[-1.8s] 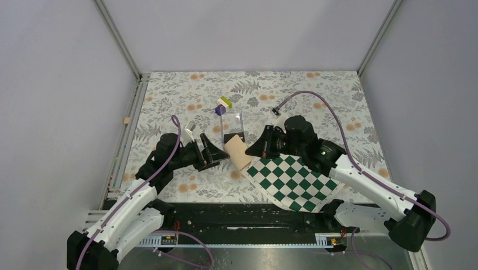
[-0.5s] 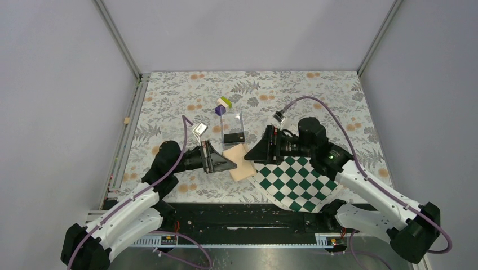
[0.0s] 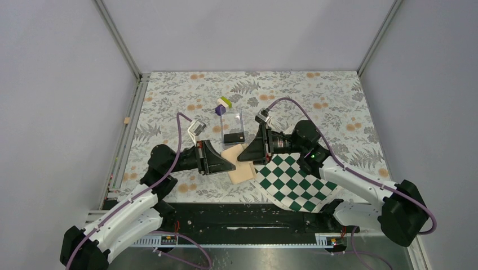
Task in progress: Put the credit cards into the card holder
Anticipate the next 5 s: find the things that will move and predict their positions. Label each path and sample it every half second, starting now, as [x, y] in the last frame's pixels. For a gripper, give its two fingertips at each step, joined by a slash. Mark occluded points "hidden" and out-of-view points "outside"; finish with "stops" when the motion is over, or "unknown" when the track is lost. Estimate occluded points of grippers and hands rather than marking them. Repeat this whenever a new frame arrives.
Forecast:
beige card holder with blue sleeves: [239, 164] [238, 166] [255, 166] [255, 158] hidden hidden [245, 148] [245, 148] [247, 156] [251, 168] [254, 170]
robot's left gripper: [236, 165]/[236, 166] [233, 166]/[233, 167] [218, 161]/[234, 165] [246, 165]/[267, 180] [250, 163]/[257, 166] [244, 162]/[246, 162] [244, 161]/[244, 161] [244, 160]/[244, 160] [231, 149]/[242, 150] [236, 157]/[254, 166] [244, 164]/[251, 167]
robot's right gripper: [237, 158]/[237, 161] [237, 162]/[237, 162] [253, 161]/[255, 162] [253, 152]/[255, 153] [251, 149]/[254, 150] [249, 142]/[264, 149] [257, 147]/[266, 155] [255, 139]/[255, 143] [254, 146]/[254, 146] [259, 160]/[259, 160] [260, 162]/[260, 162]

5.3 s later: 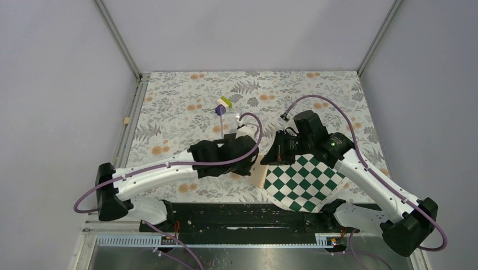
beige card holder with blue sleeves: [256, 171] [258, 175] [258, 175] [258, 175] [258, 175] [253, 171] [227, 151] [228, 166] [223, 169] [216, 165] [219, 166]
robot's left gripper: [248, 165]/[249, 166] [218, 168]/[235, 168] [237, 168]/[246, 167] [243, 172]/[248, 172] [244, 173]/[248, 173] [246, 174]/[246, 174] [224, 154]/[225, 155] [218, 156]/[218, 157] [212, 163]/[212, 164] [209, 156]/[209, 157] [208, 153]/[208, 154]
robot's right gripper: [262, 163]/[262, 163] [263, 166]/[263, 166] [263, 167]/[263, 167] [263, 167]/[263, 167] [263, 167]/[263, 167] [262, 167]/[263, 167] [261, 163]/[274, 158] [260, 163]/[267, 147] [253, 160]/[257, 142] [250, 157]/[254, 137] [250, 158]/[255, 137]

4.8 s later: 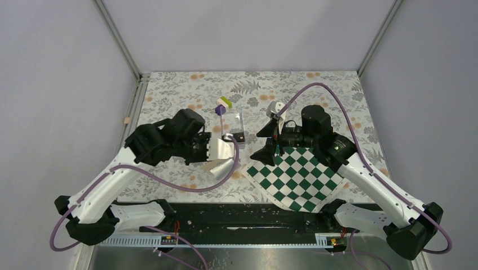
beige card holder with blue sleeves: [219, 165] [219, 169] [220, 172] [228, 159] [241, 154] [254, 156] [258, 171] [257, 173] [256, 175] [253, 176] [250, 175]
robot's left gripper: [207, 153]/[207, 154] [214, 152]/[214, 152] [218, 150]/[218, 151] [220, 150]/[220, 151] [220, 141]/[224, 162] [215, 151]/[231, 165] [223, 162]/[236, 167] [228, 170]/[239, 174] [234, 170]/[243, 174] [243, 170]/[248, 172] [246, 172]/[246, 172]
robot's right gripper: [250, 156]/[256, 135] [244, 161]/[245, 140] [231, 177]/[231, 154] [220, 176]/[227, 154] [225, 154]/[225, 154] [259, 154]/[259, 154] [262, 171]/[262, 171] [259, 170]/[259, 170] [258, 172]/[258, 172] [255, 174]/[255, 174] [250, 172]/[253, 169]

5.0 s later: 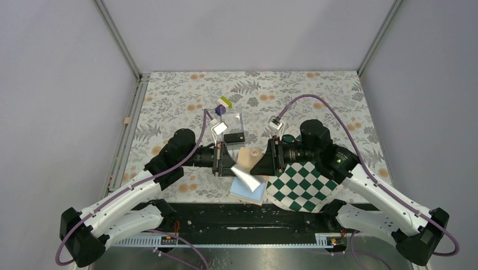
beige card holder with blue sleeves: [249, 175] [249, 169] [256, 166] [262, 162] [269, 159] [276, 155] [283, 152] [290, 148] [297, 145] [304, 141] [300, 142]
green and white checkered mat: [297, 173] [297, 173] [301, 173] [305, 172] [309, 172] [314, 172] [318, 171] [322, 171] [327, 171] [331, 170] [334, 170]
robot's left gripper: [246, 172]/[246, 172] [244, 167]/[244, 167] [242, 171]/[243, 171] [240, 177]/[240, 177] [237, 175]/[241, 177] [233, 176]/[233, 175] [236, 180]/[237, 180] [259, 184]/[260, 184] [282, 176]/[283, 176] [310, 161]/[310, 160] [262, 130]/[265, 130]
robot's right gripper: [250, 171]/[254, 167] [262, 172]/[271, 160] [251, 166]/[261, 155] [248, 173]/[250, 168] [249, 169]/[249, 169] [280, 152]/[280, 152] [286, 151]/[286, 151] [293, 141]/[293, 141] [304, 135]/[304, 135] [317, 133]/[317, 133] [313, 137]/[313, 137]

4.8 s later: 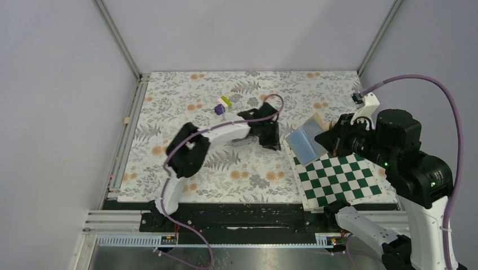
beige card holder with blue sleeves: [308, 139] [283, 149] [257, 160] [246, 169] [248, 172] stops
robot's left gripper: [277, 149]/[280, 148] [231, 132]/[234, 131] [220, 147]/[223, 146] [220, 157]/[223, 156] [234, 164]/[236, 163] [234, 169]/[237, 168] [230, 165]/[233, 165] [228, 164]/[232, 164] [225, 160]/[229, 159] stops
robot's right gripper: [316, 136]/[316, 136] [292, 144]/[292, 144] [260, 154]/[260, 154] [250, 161]/[250, 161] [251, 163]/[266, 172] [255, 153]/[271, 155] [246, 154]/[256, 154] [249, 158]/[258, 158] [254, 164]/[261, 164] [256, 169]/[263, 170] [246, 153]/[248, 154]

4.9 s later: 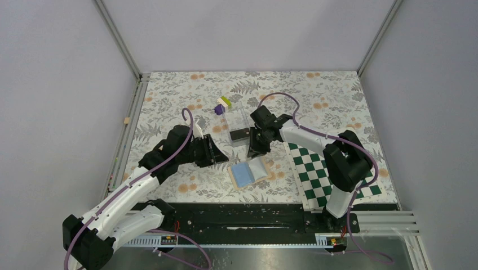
clear plastic box with dark cards: [238, 127] [238, 127] [238, 127] [238, 127] [235, 128] [235, 132] [233, 136] [230, 139] [228, 144] stops
robot's left gripper: [223, 160]/[228, 158] [222, 161]/[226, 160] [220, 146]/[226, 143] [223, 124]/[230, 122] [225, 124]/[226, 124] [221, 131]/[222, 131] [228, 146]/[232, 144] [225, 143]/[231, 141] [223, 144]/[228, 142] [229, 145]/[233, 143] [231, 144]/[233, 143]
robot's right gripper: [249, 156]/[251, 156] [250, 159]/[250, 159] [252, 160]/[254, 161] [245, 144]/[253, 148] [239, 141]/[246, 146] [238, 143]/[246, 149] [243, 139]/[250, 143] [247, 139]/[249, 139] [248, 138]/[248, 138] [246, 146]/[250, 147] [245, 146]/[248, 147]

